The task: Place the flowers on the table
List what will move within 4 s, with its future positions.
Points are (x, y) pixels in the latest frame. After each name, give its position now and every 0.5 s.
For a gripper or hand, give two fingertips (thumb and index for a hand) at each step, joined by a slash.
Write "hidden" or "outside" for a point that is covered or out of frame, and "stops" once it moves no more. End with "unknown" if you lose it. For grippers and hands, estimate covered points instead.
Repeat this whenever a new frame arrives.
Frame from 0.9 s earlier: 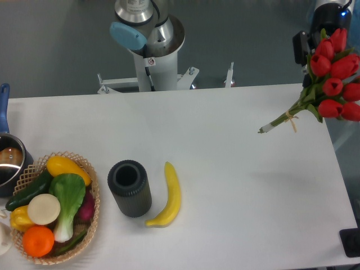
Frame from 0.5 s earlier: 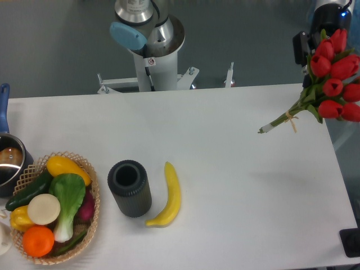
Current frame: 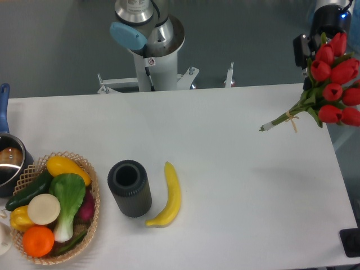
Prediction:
red tulip bouquet: (328, 91) (322, 103) (304, 122) (286, 140) (267, 162) (245, 188) (250, 191) (254, 193) (258, 196)
human hand: outside outside outside outside (137, 269)/(141, 267) (142, 269)/(141, 264) (144, 266)/(139, 252) (146, 263)/(136, 239) (148, 259)/(134, 227)
gripper: (325, 95)/(307, 88) (319, 105)/(302, 100) (314, 107)/(297, 106) (298, 120)/(281, 119) (268, 155)/(252, 153) (254, 178)/(239, 174) (250, 185)/(234, 180) (285, 172)/(251, 166) (327, 125)/(289, 124)

